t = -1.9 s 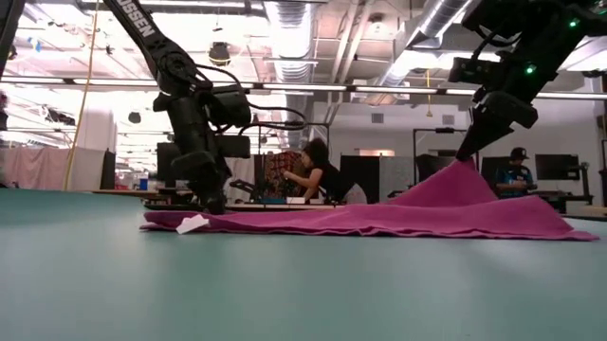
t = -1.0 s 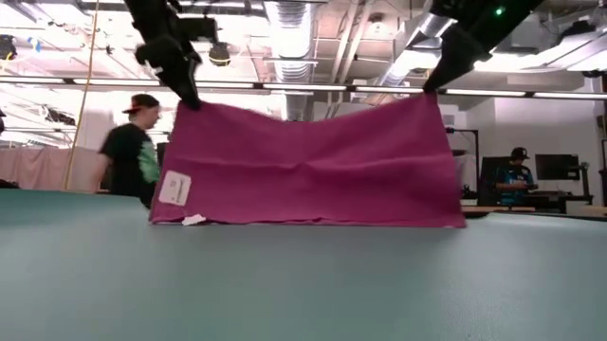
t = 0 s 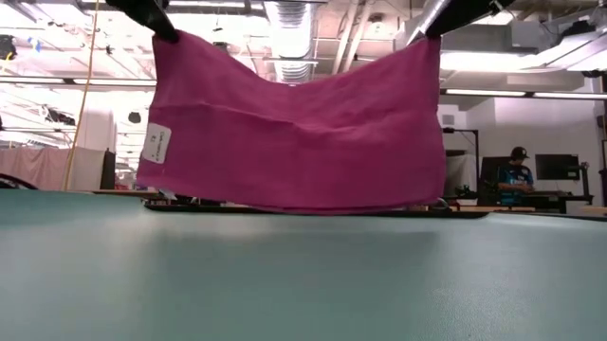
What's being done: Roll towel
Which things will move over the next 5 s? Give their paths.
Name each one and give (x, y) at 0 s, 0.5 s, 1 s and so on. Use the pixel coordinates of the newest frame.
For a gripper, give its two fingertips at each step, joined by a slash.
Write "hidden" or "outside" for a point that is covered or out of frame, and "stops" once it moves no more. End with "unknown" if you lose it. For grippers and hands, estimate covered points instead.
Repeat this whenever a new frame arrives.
magenta towel: (295, 134) (286, 151) (288, 195) (291, 205) (296, 222) (293, 222) (280, 222) (267, 223) (265, 225) (269, 226) (274, 226)
robot's left gripper: (182, 35)/(182, 35) (173, 48)/(173, 48) (160, 150)/(160, 150) (172, 156)/(172, 157) (191, 146)/(189, 143) (196, 163)/(196, 163) (141, 235)/(141, 235) (125, 192)/(125, 192) (190, 189)/(190, 189) (174, 207)/(174, 207) (209, 170)/(209, 170)
robot's right gripper: (430, 27)/(430, 27) (421, 50)/(421, 50) (404, 148)/(404, 148) (408, 159)/(410, 158) (403, 155)/(407, 150) (414, 146)/(417, 143) (413, 150)/(416, 147) (376, 152)/(378, 151) (393, 218)/(393, 217) (401, 224)/(401, 223) (309, 144)/(310, 144)

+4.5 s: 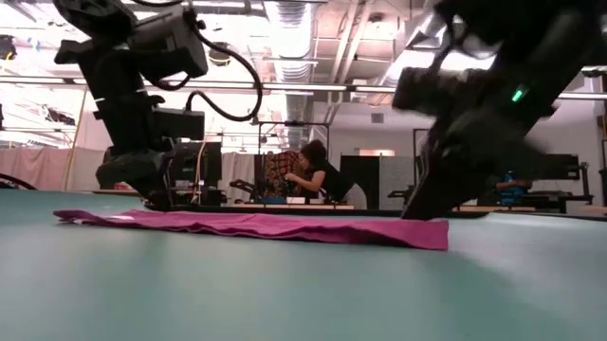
magenta towel: (269, 226) (274, 226) (279, 226) (289, 226) (321, 227) (347, 228) (341, 230) (313, 237) (293, 237) (274, 237) (252, 237)
robot's left gripper: (174, 207)/(174, 207) (209, 170)/(209, 170) (197, 163)/(197, 163) (176, 170)/(176, 170) (193, 154)/(193, 154) (210, 159)/(210, 159) (217, 149)/(217, 149) (202, 155)/(201, 155) (192, 139)/(191, 139) (227, 221)/(227, 221) (118, 231)/(118, 231)
robot's right gripper: (401, 224)/(401, 223) (309, 144)/(310, 144) (250, 201)/(251, 201) (290, 218)/(291, 218) (322, 216)/(323, 215) (367, 170)/(368, 170) (447, 233)/(447, 232) (327, 143)/(328, 143) (394, 180)/(394, 179) (397, 194)/(397, 194) (393, 187)/(393, 186)

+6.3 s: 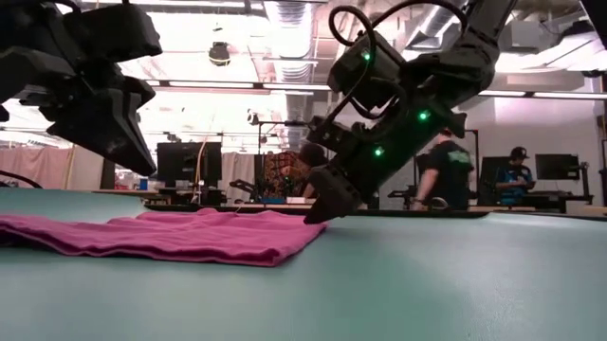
magenta towel: (171, 235) (272, 233) stops
robot's left gripper: (155, 168)/(155, 168) (164, 158)/(164, 158) (185, 127)/(185, 127) (150, 64)/(150, 64) (140, 80)/(131, 75) (152, 86)/(134, 74) (160, 88)/(144, 78) (160, 92)/(145, 83) (160, 97)/(146, 88) (154, 173)/(130, 179) (166, 218)/(125, 238)
robot's right gripper: (307, 221)/(308, 221) (349, 215)/(350, 214) (347, 102)/(348, 102) (442, 26)/(441, 28) (413, 134)/(402, 132) (428, 223)/(391, 185) (432, 252)/(399, 215) (440, 274)/(407, 241) (430, 283)/(418, 272) (424, 279)/(423, 277) (426, 281)/(425, 280)

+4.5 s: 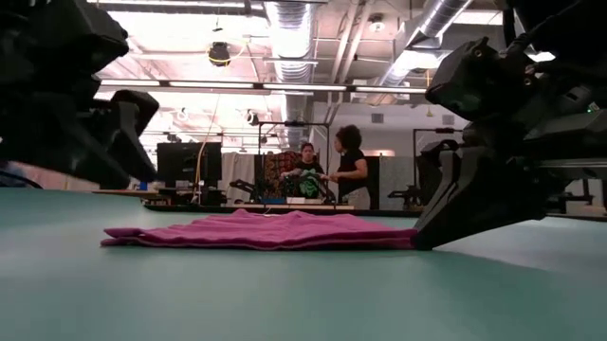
magenta towel: (274, 232) (273, 232) (272, 232) (271, 231) (277, 229) (283, 226) (287, 225) (290, 225) (296, 225) stops
robot's left gripper: (154, 173)/(130, 179) (166, 218)/(125, 238) (138, 256)/(114, 268) (129, 229)/(129, 229) (162, 185)/(162, 185) (178, 203)/(178, 203) (174, 210)/(163, 212) (184, 174)/(172, 179) (209, 198)/(206, 200) (196, 233)/(195, 233) (191, 236)/(191, 236)
robot's right gripper: (424, 279)/(423, 277) (426, 281)/(425, 280) (426, 281)/(425, 280) (431, 251)/(429, 250) (418, 194)/(417, 194) (403, 212)/(403, 212) (413, 228)/(412, 228) (415, 230)/(415, 230) (420, 233)/(420, 233) (409, 214)/(406, 209) (427, 163)/(409, 150)

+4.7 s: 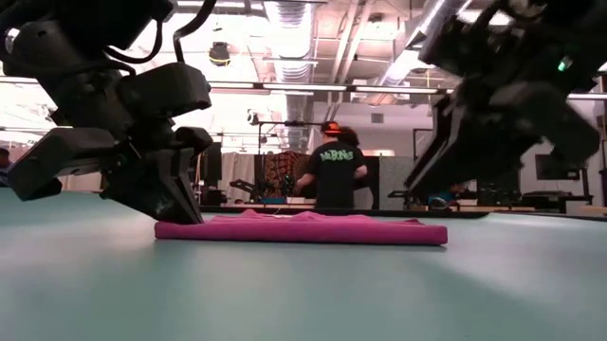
magenta towel: (299, 228) (297, 228) (296, 228) (295, 228) (295, 226) (296, 223) (297, 221) (299, 218) (292, 225) (285, 222) (284, 221)
robot's left gripper: (192, 235)/(192, 235) (191, 237)/(191, 237) (180, 244)/(180, 244) (176, 247)/(176, 247) (186, 203)/(186, 203) (209, 216)/(209, 216) (185, 237)/(185, 237) (178, 240)/(178, 240) (177, 226)/(177, 226) (164, 160)/(164, 160) (123, 239)/(123, 239)
robot's right gripper: (413, 192)/(407, 182) (423, 200)/(403, 177) (401, 263)/(387, 229) (424, 288)/(413, 268) (423, 283)/(422, 281) (425, 287)/(425, 286) (405, 184)/(404, 184) (398, 198)/(398, 199) (397, 253)/(397, 254) (394, 254)/(394, 255) (389, 252)/(389, 252)

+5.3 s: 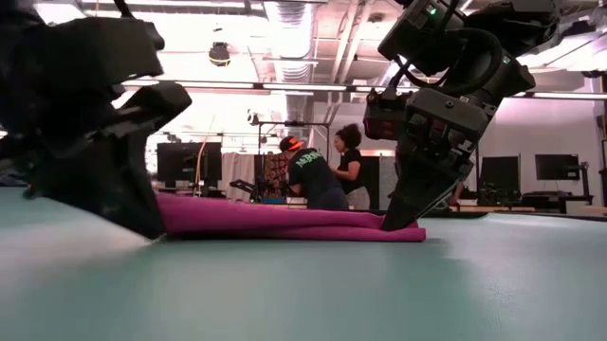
magenta towel: (284, 221) (281, 218) (279, 215) (286, 220) (291, 224) (295, 221) (293, 221) (286, 224) (280, 224) (274, 224) (270, 224)
robot's left gripper: (166, 227)/(166, 227) (184, 183)/(184, 183) (206, 176)/(206, 176) (202, 198)/(202, 198) (195, 223)/(195, 223) (183, 230)/(183, 230) (177, 234)/(177, 234) (168, 220)/(168, 220) (213, 168)/(213, 168) (208, 194)/(208, 194) (199, 209)/(199, 209)
robot's right gripper: (388, 251)/(388, 252) (388, 251)/(388, 251) (388, 251)/(388, 251) (390, 252)/(390, 252) (391, 253)/(391, 253) (378, 195)/(378, 196) (358, 161)/(357, 163) (343, 234)/(343, 233) (343, 240)/(344, 238) (338, 234)/(338, 233) (328, 154)/(329, 155)

